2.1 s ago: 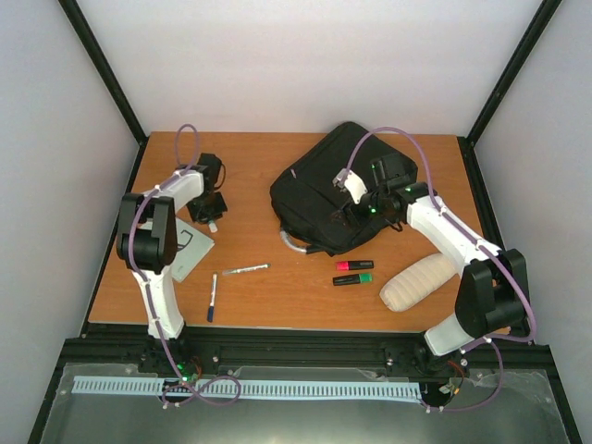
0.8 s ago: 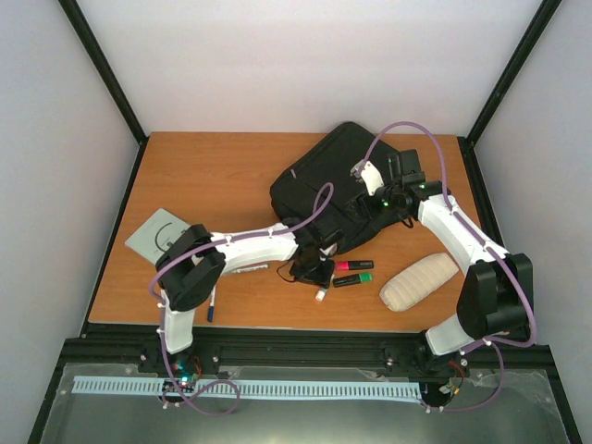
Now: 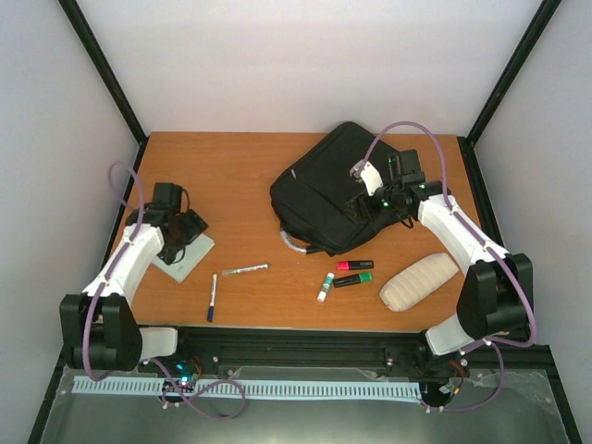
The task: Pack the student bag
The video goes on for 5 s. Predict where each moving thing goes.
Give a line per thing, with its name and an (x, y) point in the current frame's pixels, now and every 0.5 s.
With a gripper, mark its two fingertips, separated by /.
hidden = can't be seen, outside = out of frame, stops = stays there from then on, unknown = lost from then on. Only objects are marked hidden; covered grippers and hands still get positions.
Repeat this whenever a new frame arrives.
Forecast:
pale green book: (170, 244) (171, 244) (172, 243) (214, 209) (231, 205) (231, 205) (231, 205) (233, 204) (241, 202) (245, 220) (246, 220)
black backpack: (343, 189) (343, 189) (343, 189) (343, 189) (343, 189) (343, 189) (343, 189) (344, 189) (349, 189) (354, 190) (355, 190)
robot's left gripper: (173, 253)/(199, 228) (146, 261)/(162, 231) (147, 257)/(164, 230) (194, 212)/(215, 199) (213, 217)/(237, 212) (187, 216)/(215, 200) (195, 228)/(212, 206) (212, 211)/(223, 190) (222, 204)/(233, 188) (233, 231)/(242, 217) (234, 228)/(238, 221)
robot's right gripper: (343, 209)/(356, 197) (342, 211)/(355, 200) (341, 212)/(354, 201) (338, 216)/(349, 206) (301, 216)/(310, 206) (247, 199)/(261, 188) (244, 210)/(260, 201) (245, 213)/(258, 205) (253, 215)/(264, 208) (258, 224)/(269, 219) (259, 224)/(270, 219)

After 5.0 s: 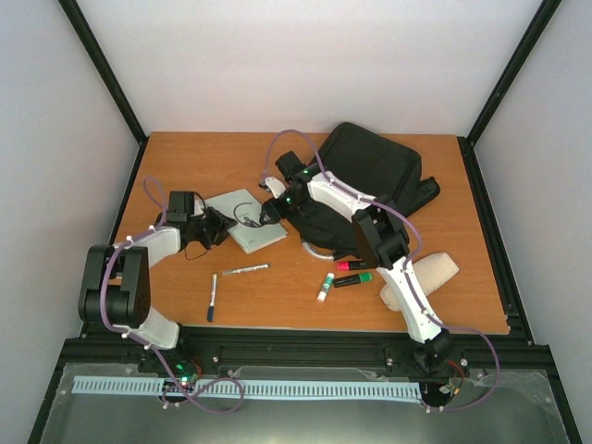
pale green book: (246, 221) (245, 210) (267, 216) (288, 222) (312, 234) (327, 252) (323, 258) (324, 256) (325, 251) (316, 258) (281, 251)
robot's left gripper: (234, 229)/(238, 222) (234, 214)/(237, 210) (245, 205)/(248, 202) (283, 224)/(285, 224) (287, 226)/(289, 227) (307, 250)/(309, 252) (305, 253)/(307, 256) (301, 249)/(306, 259) (302, 251)/(305, 255) (296, 262)/(299, 265) (264, 252)/(269, 252)
robot's right gripper: (259, 225)/(270, 219) (242, 222)/(253, 212) (312, 176)/(325, 166) (317, 204)/(326, 195) (345, 201)/(356, 189) (343, 226)/(343, 211) (339, 238)/(339, 236) (340, 232)/(339, 229) (340, 222)/(339, 220) (350, 199)/(349, 193) (345, 222)/(354, 213)

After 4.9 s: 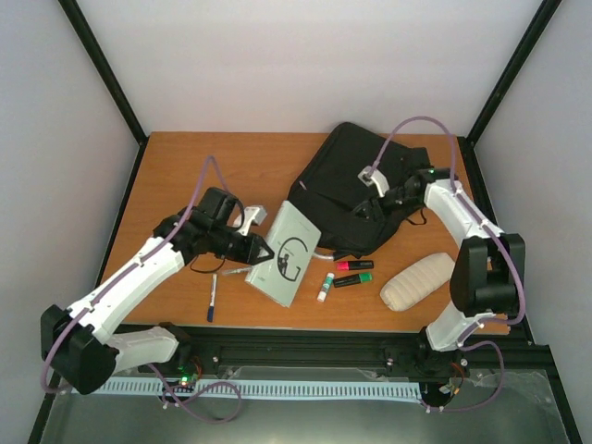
pale green book: (284, 253) (261, 242) (265, 244) (284, 244) (310, 231) (330, 224) (335, 218) (334, 218) (334, 218) (339, 214) (346, 209)
robot's left gripper: (268, 254)/(273, 255) (247, 246)/(254, 247) (245, 251)/(251, 252) (268, 249)/(272, 248) (294, 234)/(297, 232) (312, 224)/(315, 222) (317, 215)/(322, 211) (298, 210)/(311, 202) (303, 248)/(303, 248) (310, 249)/(310, 249) (318, 229)/(318, 229)
robot's right gripper: (349, 217)/(357, 210) (324, 240)/(334, 224) (328, 232)/(332, 225) (336, 193)/(336, 193) (340, 180)/(341, 180) (340, 181)/(341, 180) (341, 189)/(342, 188) (340, 190)/(340, 190) (339, 193)/(339, 192) (338, 194)/(339, 193) (336, 197)/(336, 197)

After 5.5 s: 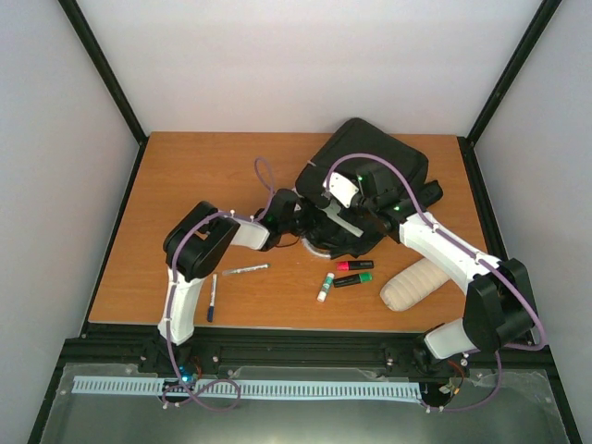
black backpack: (361, 187) (360, 187) (360, 187) (361, 187) (359, 187) (358, 188) (355, 187) (338, 184) (309, 184) stops
robot's left gripper: (326, 215)/(326, 215) (321, 215)/(321, 215) (342, 225)/(342, 225) (345, 221)/(345, 221) (304, 240)/(308, 239) (265, 204)/(287, 193) (282, 204)/(299, 193) (281, 225)/(296, 215) (269, 234)/(287, 225) (252, 237)/(275, 229) (250, 241)/(274, 233)
robot's right gripper: (337, 197)/(337, 197) (337, 197)/(337, 197) (337, 196)/(338, 196) (337, 198)/(337, 197) (333, 208)/(335, 205) (364, 209)/(383, 195) (394, 217)/(417, 217) (366, 199)/(384, 200) (349, 196)/(367, 193) (374, 215)/(388, 196) (407, 285)/(409, 261)

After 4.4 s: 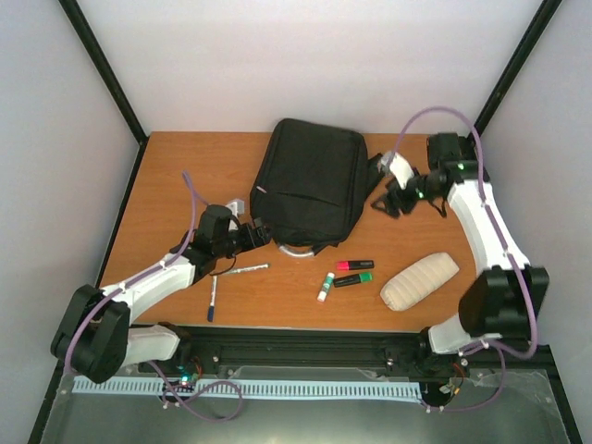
beige quilted pencil case: (419, 281) (419, 281) (419, 281) (418, 275) (416, 264) (413, 247) (413, 244) (413, 234) (413, 230) (412, 225) (408, 213)
robot's right gripper: (372, 206)/(386, 188) (405, 280)/(408, 257) (420, 309)/(418, 280) (418, 308)/(413, 279) (408, 279)/(407, 253) (399, 256)/(402, 235) (410, 268)/(414, 247) (409, 257)/(413, 235) (409, 249)/(414, 225) (407, 242)/(411, 225) (406, 221)/(407, 217)

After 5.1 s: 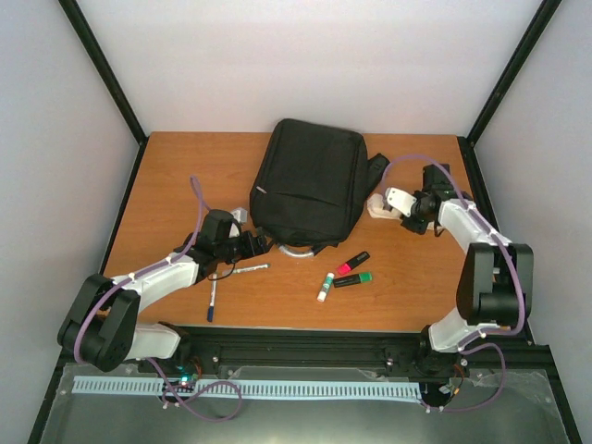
beige quilted pencil case: (407, 210) (362, 206) (334, 215) (320, 222) (320, 218) (321, 214) (335, 206) (362, 196) (375, 192) (381, 192) (383, 192)
robot's left gripper: (252, 246)/(275, 239) (268, 239)/(289, 236) (285, 226)/(303, 232) (309, 226)/(318, 234) (316, 225)/(320, 227) (315, 217)/(320, 217) (310, 215)/(323, 216) (277, 201)/(298, 211) (272, 204)/(292, 227) (294, 216)/(304, 237) (288, 220)/(294, 234)
robot's right gripper: (403, 218)/(405, 215) (365, 212)/(366, 209) (340, 212)/(341, 211) (322, 225)/(322, 224) (323, 226)/(327, 219) (327, 236)/(336, 226) (332, 230)/(335, 227) (369, 212)/(374, 208) (378, 213)/(384, 209) (385, 213)/(392, 209) (386, 212)/(393, 208)

